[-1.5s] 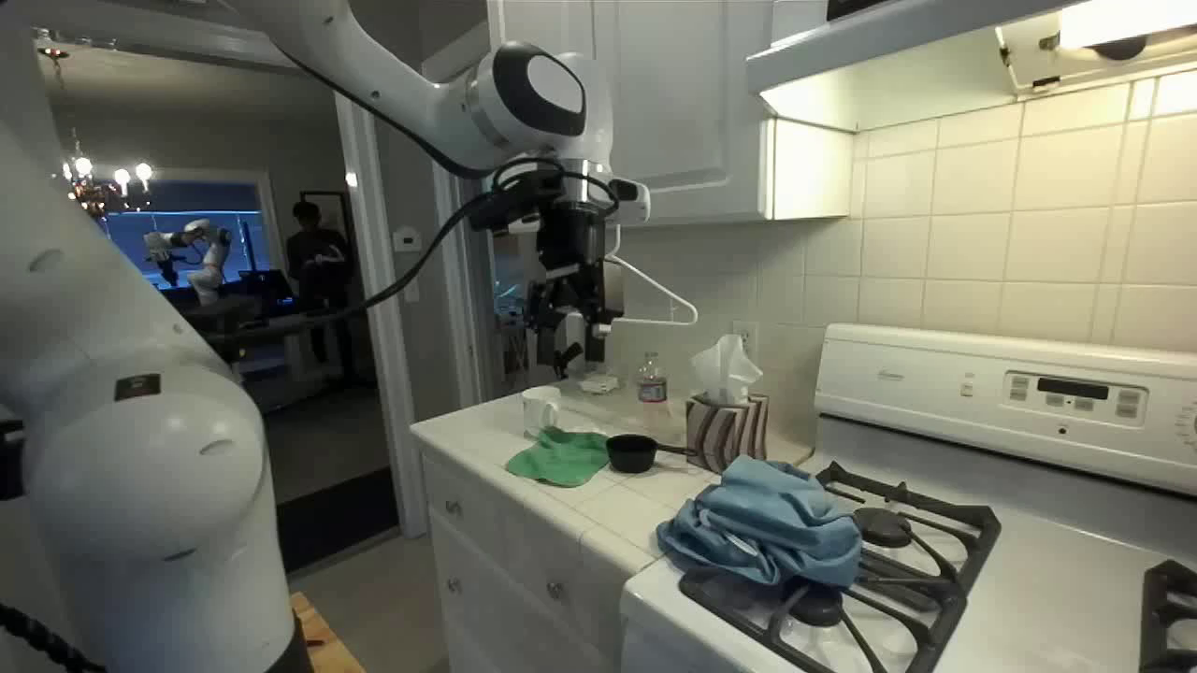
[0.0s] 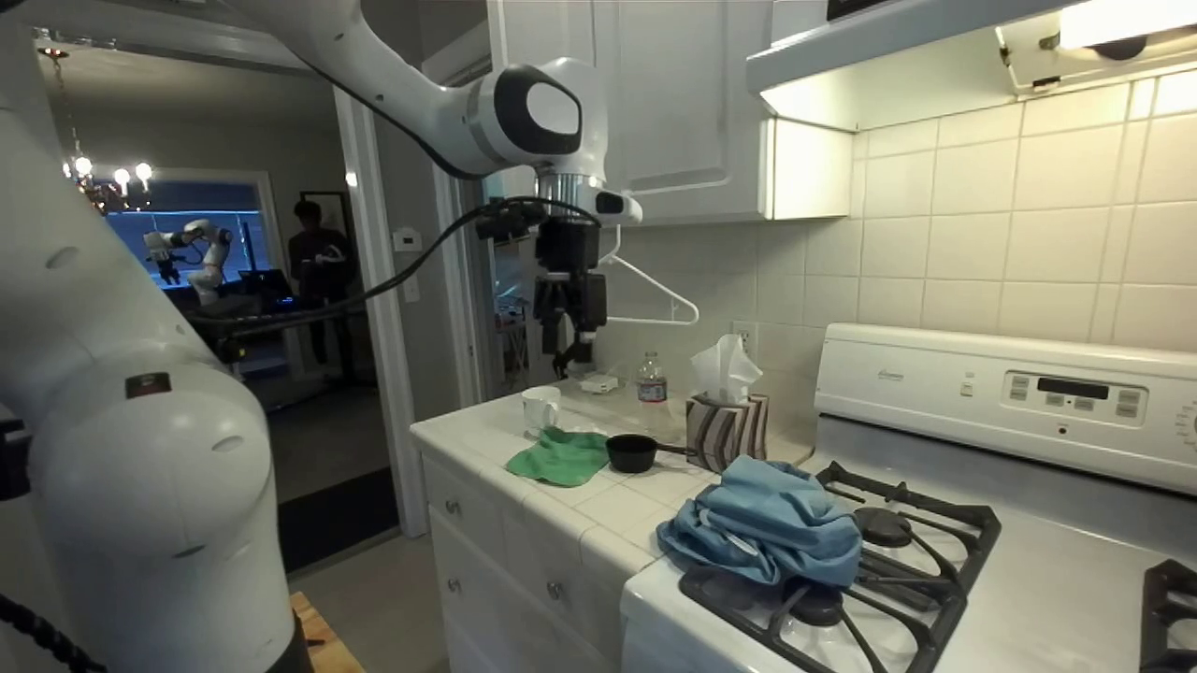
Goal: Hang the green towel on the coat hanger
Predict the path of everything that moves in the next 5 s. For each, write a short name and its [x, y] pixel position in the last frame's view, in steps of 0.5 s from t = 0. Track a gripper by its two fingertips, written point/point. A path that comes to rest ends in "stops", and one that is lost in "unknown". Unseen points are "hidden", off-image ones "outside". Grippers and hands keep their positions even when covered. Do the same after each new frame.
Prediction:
gripper: [585, 362]/[555, 355] [581, 383]/[559, 371] [582, 401]/[559, 389] [586, 405]/[563, 392] [595, 409]/[572, 397] [583, 414]/[558, 405] [580, 418]/[562, 406] [565, 429]/[557, 413] [563, 429]/[557, 412] [567, 433]/[563, 415] [568, 439]/[562, 420]

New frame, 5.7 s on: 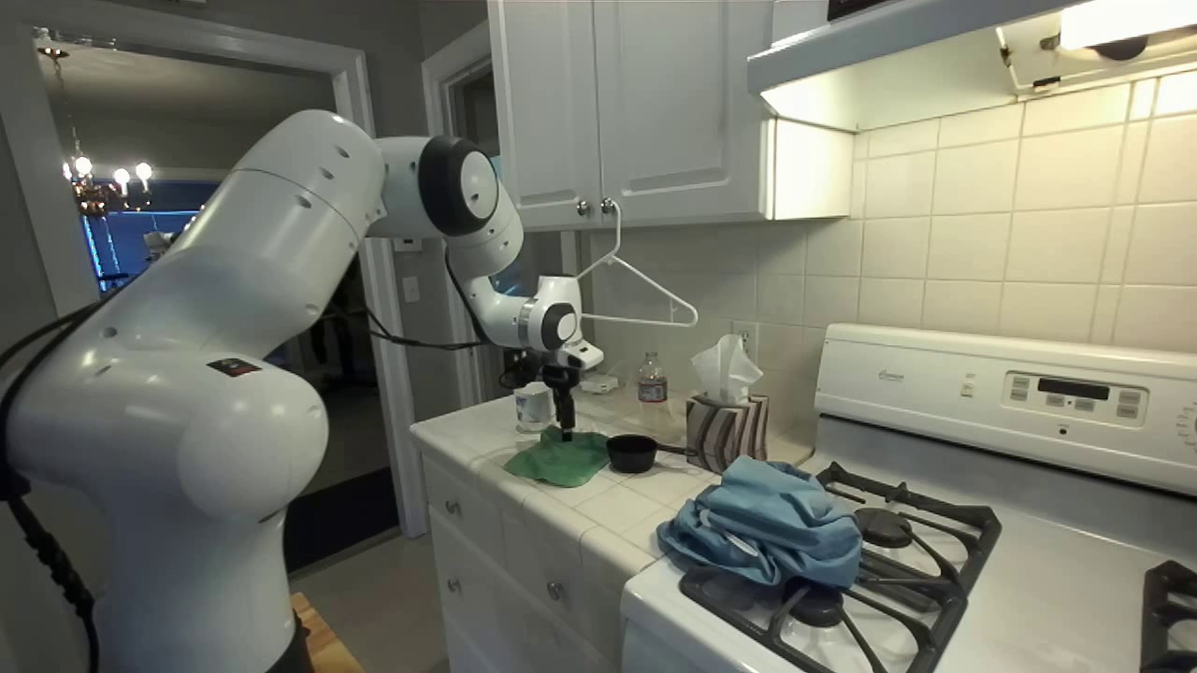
green towel: [561, 456] [561, 457] [561, 458] [562, 455] [565, 446] [567, 438] [574, 422] [579, 400] [576, 383] [578, 382] [572, 336]
gripper: [568, 439]/[563, 421] [567, 442]/[566, 423] [564, 448]/[564, 437] [561, 441]/[561, 435] [562, 428]/[562, 427] [571, 409]/[571, 408] [570, 376]/[570, 375] [575, 348]/[575, 347] [572, 332]/[572, 331] [569, 332]/[569, 331] [557, 283]/[556, 282]

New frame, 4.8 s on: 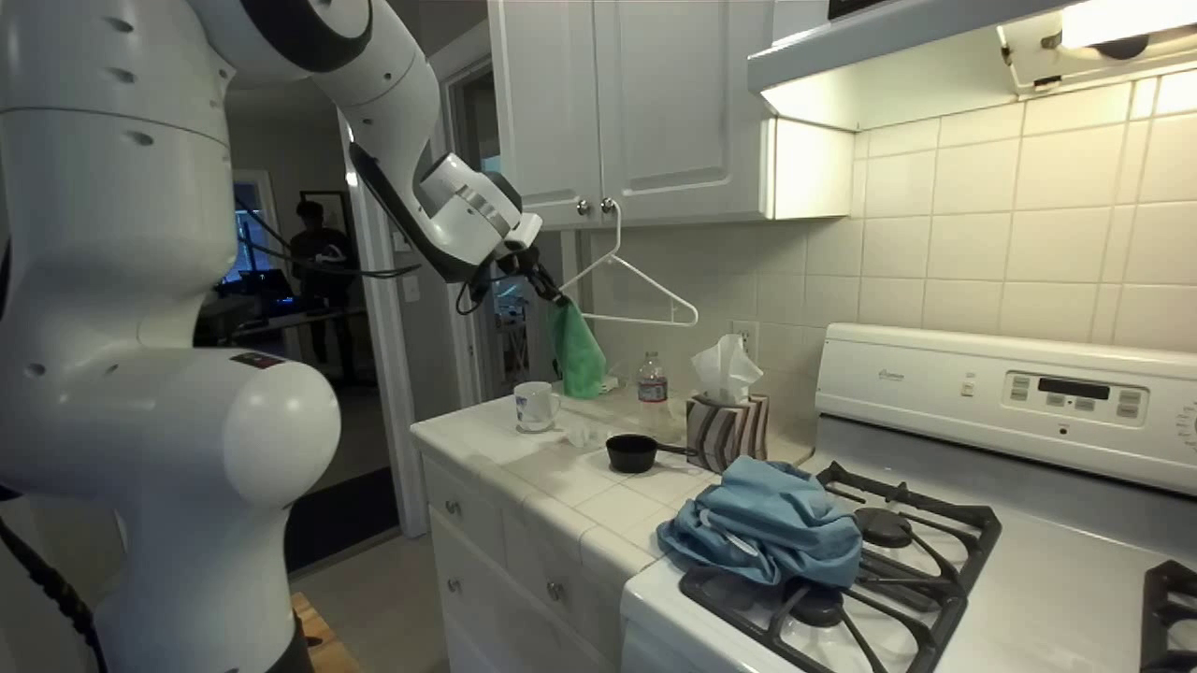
green towel: [578, 351] [563, 315] [567, 301] [568, 300] [565, 300] [565, 302] [579, 297] [597, 276] [606, 290] [612, 315] [617, 331]
gripper: [564, 303]/[563, 302] [548, 262]/[548, 261] [551, 247]/[551, 246] [553, 240]/[553, 239] [553, 247]/[552, 247] [546, 254]/[545, 254] [562, 249]/[562, 250] [583, 227]/[582, 228] [593, 239]/[592, 240] [597, 265]/[596, 266] [606, 280]/[605, 280]

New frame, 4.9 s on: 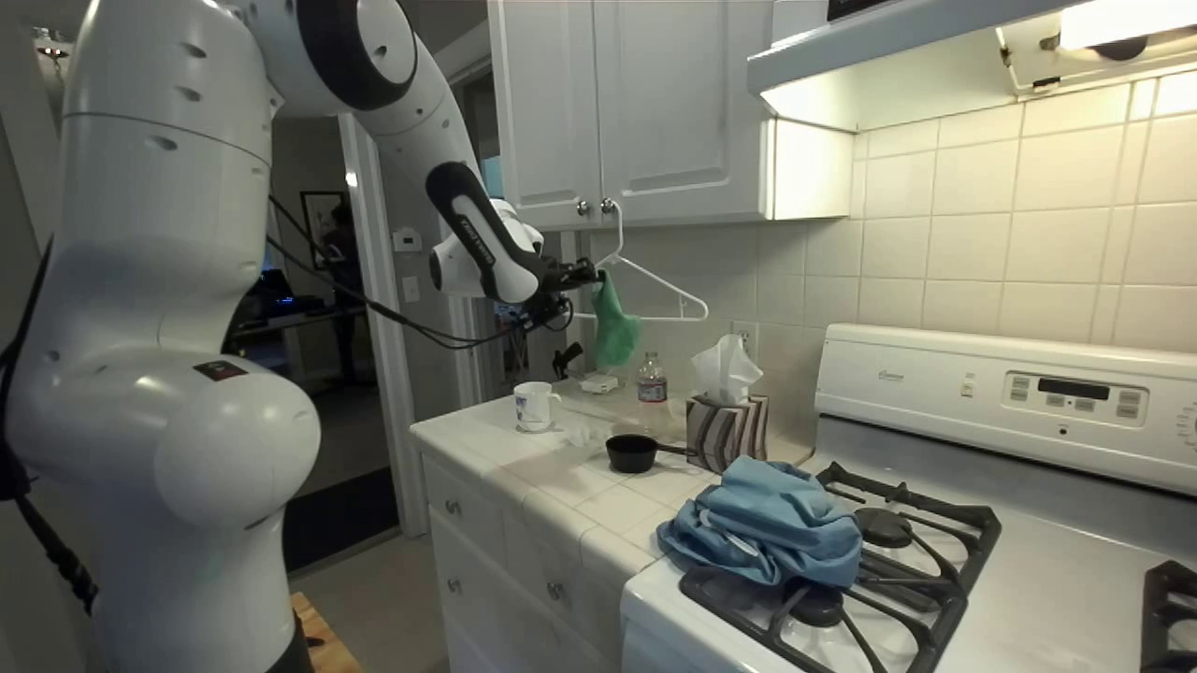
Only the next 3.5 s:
green towel: [615, 329] [620, 331] [616, 315] [620, 305] [622, 315] [622, 324] [621, 331] [619, 339]
gripper: [602, 276]/[601, 277] [615, 287]/[614, 287] [614, 263]/[613, 263] [626, 262]/[625, 262] [646, 274]/[645, 274] [631, 282]/[621, 275] [610, 281]/[592, 271] [585, 280]/[568, 271]

